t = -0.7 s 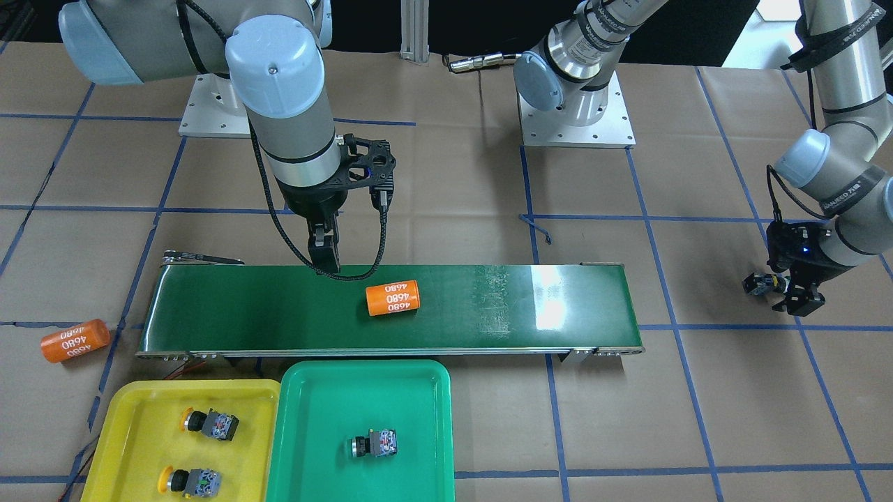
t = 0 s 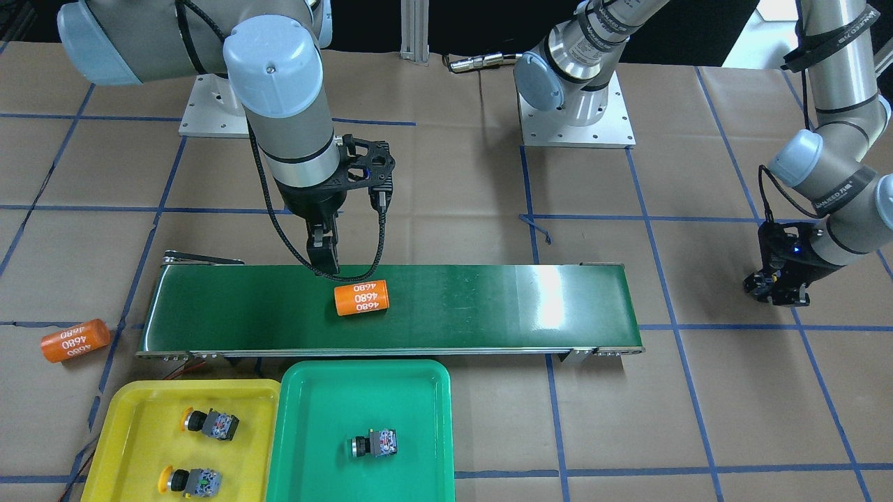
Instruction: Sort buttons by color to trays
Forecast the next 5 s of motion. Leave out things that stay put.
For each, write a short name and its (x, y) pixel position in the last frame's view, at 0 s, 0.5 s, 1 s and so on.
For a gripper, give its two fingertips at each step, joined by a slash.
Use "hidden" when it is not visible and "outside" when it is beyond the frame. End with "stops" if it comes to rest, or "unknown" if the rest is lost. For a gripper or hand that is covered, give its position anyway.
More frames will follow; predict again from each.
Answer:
orange cylinder marked 4680: (361, 298) (326, 298) (291, 298) (257, 298) (225, 298) (192, 297) (158, 299) (119, 306) (108, 294) (118, 266) (122, 257)
green-capped push button: (763, 284) (720, 287) (677, 290) (636, 293) (599, 298) (562, 303) (527, 307) (501, 306) (471, 305) (439, 304) (413, 305)
robot's left gripper: (759, 298)/(756, 280) (749, 293)/(745, 277) (698, 296)/(693, 279) (622, 304)/(618, 286) (588, 312)/(583, 289) (606, 292)/(577, 245) (618, 244)/(566, 213) (634, 215)/(572, 203) (635, 189)/(572, 183) stops
robot's right gripper: (332, 219)/(333, 270) (331, 220)/(331, 271) (330, 220)/(329, 272) (329, 220)/(329, 271) (330, 222)/(328, 273) (338, 220)/(334, 272) (344, 223)/(340, 274) (348, 233)/(343, 284) (373, 258)/(364, 308) (419, 282)/(411, 331) (418, 287)/(413, 336)

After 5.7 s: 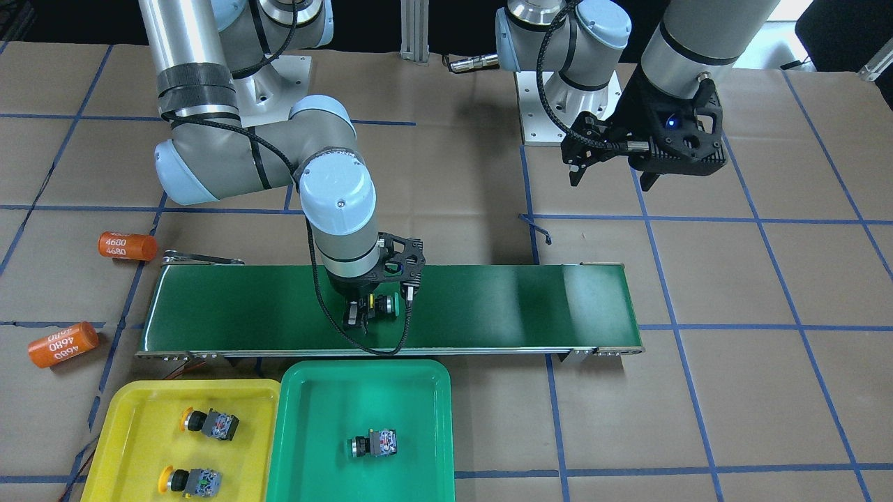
green-capped push button: (375, 305) (353, 350) (332, 395) (339, 454) (356, 501) stops
robot's right gripper: (359, 296)/(355, 326) (322, 309)/(320, 327) (309, 365)/(308, 386) (323, 466)/(321, 491) (330, 465)/outside (317, 386)/(303, 454) (306, 291)/(259, 346) (271, 199)/(201, 227) (256, 156)/(179, 163) (250, 141)/(175, 139) (238, 146)/(165, 148)

